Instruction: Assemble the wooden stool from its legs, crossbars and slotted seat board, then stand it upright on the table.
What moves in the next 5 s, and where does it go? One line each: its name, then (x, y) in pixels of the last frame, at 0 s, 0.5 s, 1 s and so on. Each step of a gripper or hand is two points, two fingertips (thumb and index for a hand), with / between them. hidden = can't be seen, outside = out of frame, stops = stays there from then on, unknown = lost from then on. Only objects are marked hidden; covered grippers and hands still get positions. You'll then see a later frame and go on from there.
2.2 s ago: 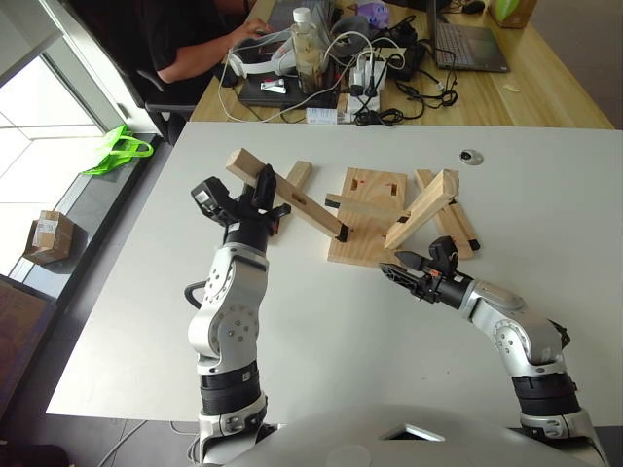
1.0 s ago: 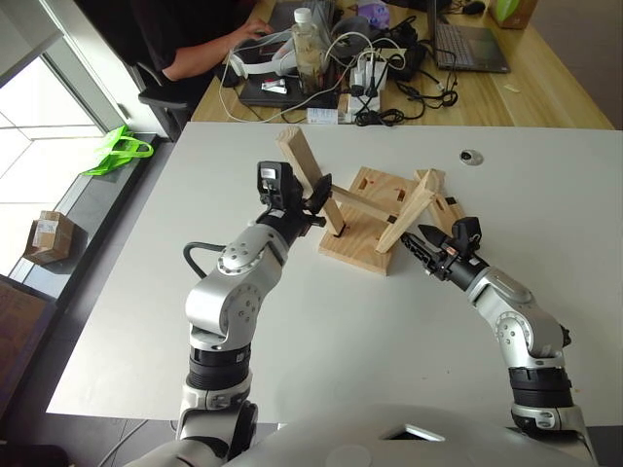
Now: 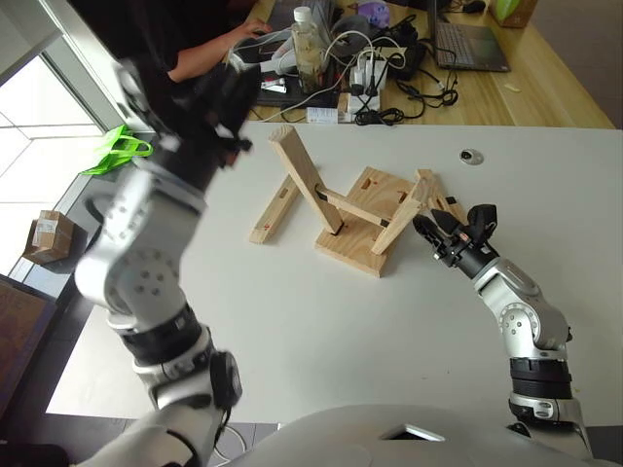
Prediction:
wooden stool leg: (307, 180) (313, 183) (317, 186) (320, 190) (323, 190) (333, 207) (350, 214) (393, 216) (425, 225) (427, 214) (434, 170)
wooden stool leg: (404, 215) (414, 211) (422, 208) (421, 207) (428, 207) (439, 202) (442, 189) (441, 163) (434, 160) (423, 153) (377, 128)
wooden crossbar with black ends: (352, 206) (360, 207) (366, 207) (367, 208) (373, 208) (383, 215) (394, 209) (414, 193) (423, 193) (419, 186) (401, 157)
left gripper: (230, 64)/(258, 65) (267, 71)/(294, 75) (268, 15)/(292, 15) (297, 120)/(318, 126) (188, 155)/(206, 158) (316, 215)/(328, 218) (317, 198)/(334, 209) (352, 176)/(363, 193) (302, 174)/(317, 187) (322, 227)/(332, 240) (329, 241)/(336, 251)
right gripper: (414, 218)/(431, 209) (415, 218)/(433, 207) (416, 218)/(434, 205) (425, 219)/(442, 207) (459, 229)/(466, 219) (431, 226)/(441, 220) (428, 240)/(446, 228) (411, 217)/(432, 206) (416, 258)/(431, 237) (370, 276)/(383, 253) (399, 223)/(418, 207)

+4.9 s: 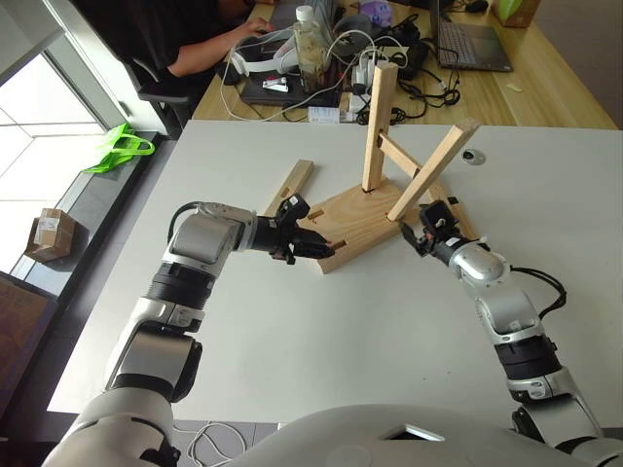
slotted wooden seat board: (354, 223) (359, 228) (364, 233) (365, 233) stops
wooden stool leg: (433, 171) (435, 165) (437, 158) (434, 155) (409, 141) stops
wooden stool leg: (379, 127) (369, 130) (360, 133) (354, 133) (324, 144) stops
wooden crossbar with black ends: (401, 158) (398, 156) (396, 154) (392, 153) (367, 152) stops
wooden crossbar with black ends: (463, 223) (463, 223) (463, 223) (463, 223) (463, 223) (463, 223) (463, 225) (463, 227) (464, 226) (463, 195) (455, 91)
left gripper: (328, 242)/(335, 253) (335, 237)/(340, 244) (341, 231)/(346, 234) (311, 215)/(315, 219) (337, 234)/(341, 237) (249, 207)/(267, 212) (246, 190)/(269, 191) (249, 178)/(274, 179) (266, 177)/(292, 179) (278, 147)/(300, 155) (340, 68)/(349, 97)
right gripper: (399, 222)/(420, 205) (399, 226)/(412, 216) (398, 231)/(405, 227) (386, 223)/(391, 218) (379, 216)/(383, 211) (448, 199)/(457, 189) (450, 215)/(457, 209) (451, 225)/(458, 222) (455, 233)/(465, 229) (461, 207)/(474, 199) (454, 114)/(469, 106)

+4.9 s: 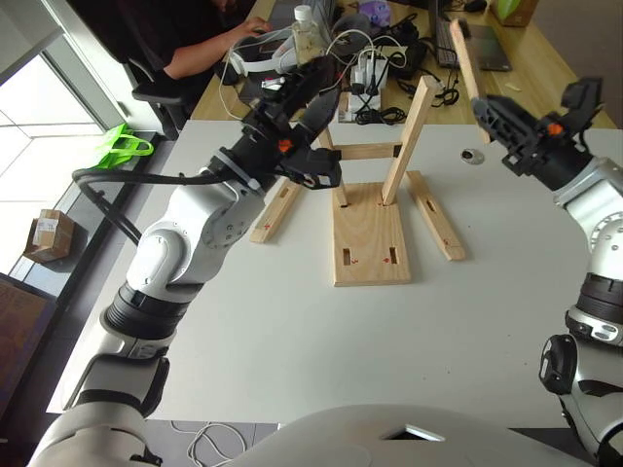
wooden crossbar with black ends: (471, 80) (390, 138) (385, 174) (367, 186) (351, 192) (348, 193) (322, 177) (350, 183) (357, 186) (263, 165) (241, 165)
left gripper: (329, 57)/(340, 88) (384, 113)/(386, 137) (385, 170)/(389, 178) (376, 180)/(372, 190) (367, 181)/(355, 196) (366, 194)/(361, 199) (332, 168)/(329, 183) (348, 180)/(358, 189) (355, 182)/(367, 192) (263, 159)/(276, 164) (241, 158)/(251, 162)
right gripper: (473, 102)/(488, 95) (380, 161)/(394, 151) (378, 195)/(389, 183) (367, 207)/(379, 194) (356, 212)/(369, 198) (356, 215)/(367, 200) (398, 185)/(415, 172) (379, 138)/(403, 132) (345, 143)/(368, 139) (393, 128)/(410, 130) (415, 183)/(427, 183)
person's right hand: (261, 20)/(273, 26) (259, 21)/(271, 27) (260, 21)/(271, 27) (259, 21)/(271, 27) (256, 18)/(268, 23) (234, 21)/(241, 19) outside outside (237, 7)/(246, 4) (251, 17)/(262, 21) (260, 19)/(271, 26)

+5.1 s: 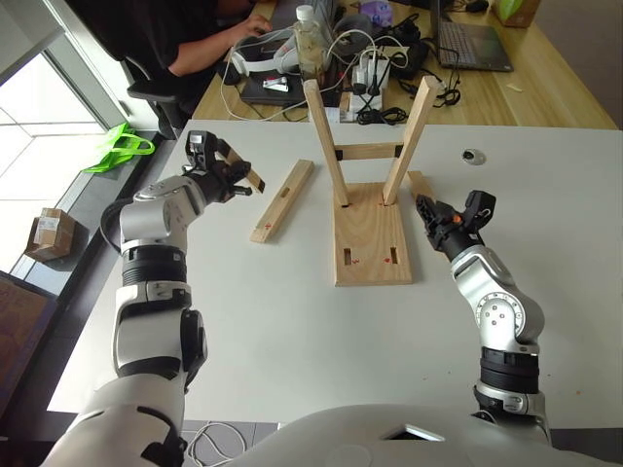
wooden stool leg: (282, 201) (289, 203) (295, 204) (299, 209) (292, 227) (286, 234) (286, 237) (282, 241) stops
wooden crossbar with black ends: (241, 166) (255, 170) (269, 174) (280, 180) (278, 192) (276, 200) (277, 205) (274, 208) stops
left gripper: (241, 160)/(250, 163) (255, 163)/(264, 167) (269, 167)/(278, 170) (279, 172)/(289, 176) (278, 186)/(288, 190) (275, 195)/(286, 200) (277, 201)/(287, 206) (274, 204)/(285, 209) (271, 204)/(282, 209) (202, 80)/(219, 84) (241, 126)/(256, 127)
right gripper: (418, 197)/(428, 197) (414, 196)/(427, 197) (410, 195)/(426, 197) (408, 195)/(426, 198) (411, 198)/(431, 201) (412, 199)/(433, 201) (403, 208)/(426, 203) stops

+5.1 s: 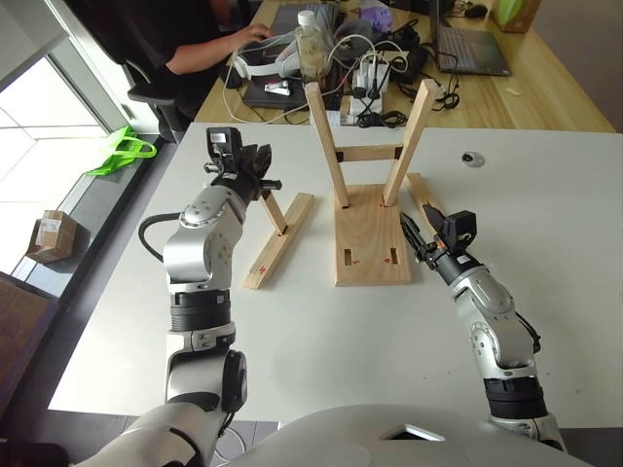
wooden stool leg: (278, 240) (271, 237) (263, 234) (258, 232) (258, 232) (246, 207) (316, 39) (352, 37) (366, 75) (380, 108) (376, 133)
wooden crossbar with black ends: (274, 210) (257, 212) (241, 215) (232, 216) (232, 216) (214, 195) (307, 3) (354, 2) (350, 19) (382, 53) (407, 97)
left gripper: (255, 145)/(269, 145) (238, 159)/(250, 159) (221, 173)/(231, 173) (240, 203)/(251, 206) (238, 242)/(254, 250) (226, 233)/(242, 237) (234, 52)/(243, 78) (267, 45)/(274, 76) (284, 88)/(290, 112) (308, 113)/(311, 133) (301, 110)/(306, 146)
right gripper: (400, 211)/(423, 204) (402, 213)/(425, 205) (403, 214)/(426, 207) (404, 216)/(427, 209) (404, 218)/(426, 211) (403, 213)/(427, 206) (407, 84)/(402, 107) (409, 91)/(397, 121) (430, 91)/(414, 115) (454, 68)/(432, 113) (449, 80)/(445, 109)

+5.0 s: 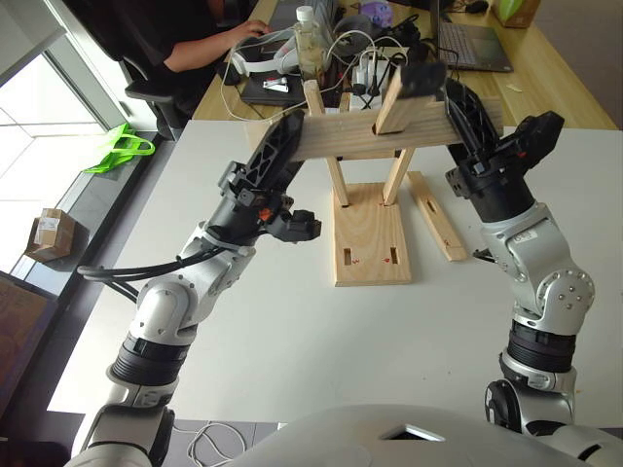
slotted wooden seat board: (370, 233) (370, 233) (370, 233) (370, 233) (376, 234) (376, 234) (376, 234) (376, 234) (381, 227) (386, 232) (368, 230)
wooden stool leg: (409, 141) (409, 141) (409, 141) (409, 141) (402, 138) (402, 138) (402, 138) (402, 138) (402, 132) (403, 136) (386, 133)
wooden stool leg: (324, 144) (324, 144) (324, 144) (324, 144) (322, 151) (322, 151) (322, 151) (322, 151) (327, 147) (328, 155) (310, 152)
wooden crossbar with black ends: (367, 152) (367, 152) (367, 152) (367, 152) (363, 154) (363, 154) (363, 154) (363, 154) (366, 148) (368, 155) (349, 152)
wooden stool leg: (376, 133) (402, 150) (444, 181) (458, 221) (472, 217) (477, 203) (472, 203) (467, 202) (468, 197) (466, 204) (440, 199)
wooden crossbar with black ends: (407, 97) (409, 106) (431, 151) (427, 214) (438, 211) (440, 203) (431, 210) (421, 217) (420, 208) (418, 226) (393, 218)
left gripper: (301, 110)/(306, 146) (273, 126)/(286, 172) (220, 159)/(248, 175) (191, 189)/(225, 175) (198, 204)/(234, 192) (206, 208)/(242, 197) (202, 213)/(238, 200) (198, 217)/(234, 204) (197, 217)/(231, 203) (195, 217)/(229, 203) (200, 206)/(235, 195)
right gripper: (449, 80)/(445, 109) (458, 104)/(457, 127) (482, 148)/(483, 162) (478, 186)/(486, 197) (491, 182)/(498, 193) (490, 165)/(498, 176) (478, 167)/(489, 174) (467, 168)/(480, 173) (461, 159)/(477, 164) (458, 179)/(473, 174) (428, 178)/(444, 174)

